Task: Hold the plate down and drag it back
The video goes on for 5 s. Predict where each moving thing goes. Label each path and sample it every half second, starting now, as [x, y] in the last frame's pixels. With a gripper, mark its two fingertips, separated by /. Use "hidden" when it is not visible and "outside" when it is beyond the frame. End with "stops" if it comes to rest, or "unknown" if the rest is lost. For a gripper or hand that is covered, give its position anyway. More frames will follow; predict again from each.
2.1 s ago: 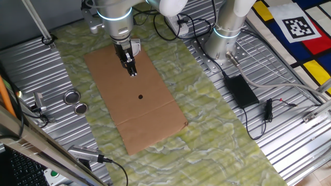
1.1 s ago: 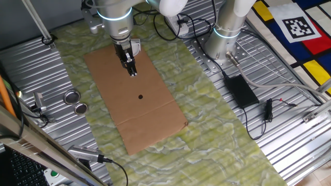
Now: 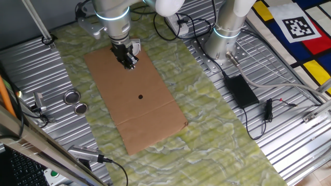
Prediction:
gripper: [131, 71]/[125, 66] [127, 68]/[127, 68] [128, 68]/[127, 68] [128, 68]/[127, 68] [128, 68]/[127, 68] [128, 67]/[128, 67] [131, 60]/[131, 60] [131, 55]/[131, 55] stops

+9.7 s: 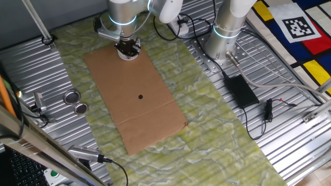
small white plate: [128, 51] [129, 52] [129, 54] [130, 57] [130, 59] stops
gripper: [129, 58]/[129, 58] [129, 59]/[129, 59] [130, 61]/[130, 61] [131, 64]/[131, 64] [133, 66]/[133, 66] stops

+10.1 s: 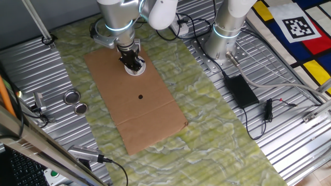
small white plate: [135, 66] [135, 65] [136, 65] [136, 65] [136, 65] [136, 66] [136, 67] [137, 68] [137, 69] [137, 71] [138, 73]
gripper: [136, 73]/[136, 73] [136, 72]/[136, 72] [136, 71]/[136, 71] [135, 71]/[135, 71] [135, 72]/[135, 72] [136, 73]/[136, 73] [136, 73]/[136, 73] [137, 75]/[137, 75] [138, 76]/[138, 76] [139, 78]/[139, 78] [142, 81]/[142, 81]

